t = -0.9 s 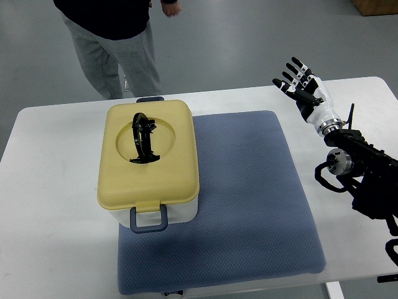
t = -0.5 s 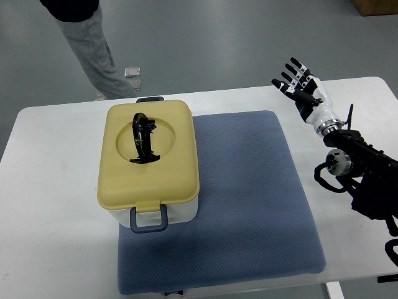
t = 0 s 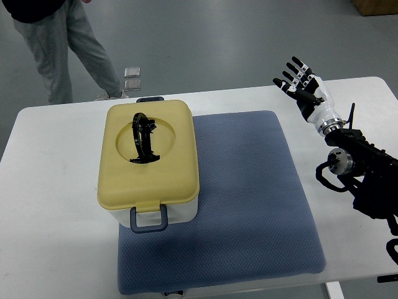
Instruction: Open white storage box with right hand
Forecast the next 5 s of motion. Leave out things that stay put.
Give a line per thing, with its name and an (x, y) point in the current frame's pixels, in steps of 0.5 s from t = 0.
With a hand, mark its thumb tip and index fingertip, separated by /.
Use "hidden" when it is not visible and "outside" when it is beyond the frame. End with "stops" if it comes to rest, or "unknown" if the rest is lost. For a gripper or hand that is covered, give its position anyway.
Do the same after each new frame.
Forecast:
right robot hand: (274, 80)/(283, 72) (267, 64)/(278, 55) (260, 48)/(273, 38) (222, 36)/(231, 2) (175, 79)/(117, 29) (159, 119)/(93, 97) (160, 137)/(99, 122) (157, 139)/(109, 131) (154, 141)/(119, 139) (153, 140)/(131, 145) (151, 137)/(136, 145)

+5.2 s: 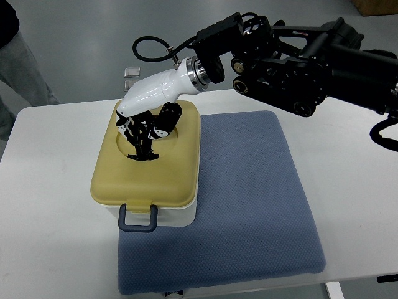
yellow lid with black handle: (146, 155) (178, 123) (245, 110) (259, 133) (254, 152) (245, 158) (239, 167) stops
white storage box: (150, 168) (150, 168) (150, 168) (150, 168) (150, 168) (144, 169) stops
right robot hand: (150, 136)/(137, 144) (186, 97)/(173, 103) (257, 82)/(243, 88) (273, 111)/(260, 116) (262, 131)/(249, 136) (240, 142)/(228, 147) (242, 155)/(217, 150) (246, 162)/(209, 137) (232, 115)/(213, 73) (256, 85)/(267, 67) (265, 84)/(272, 74)

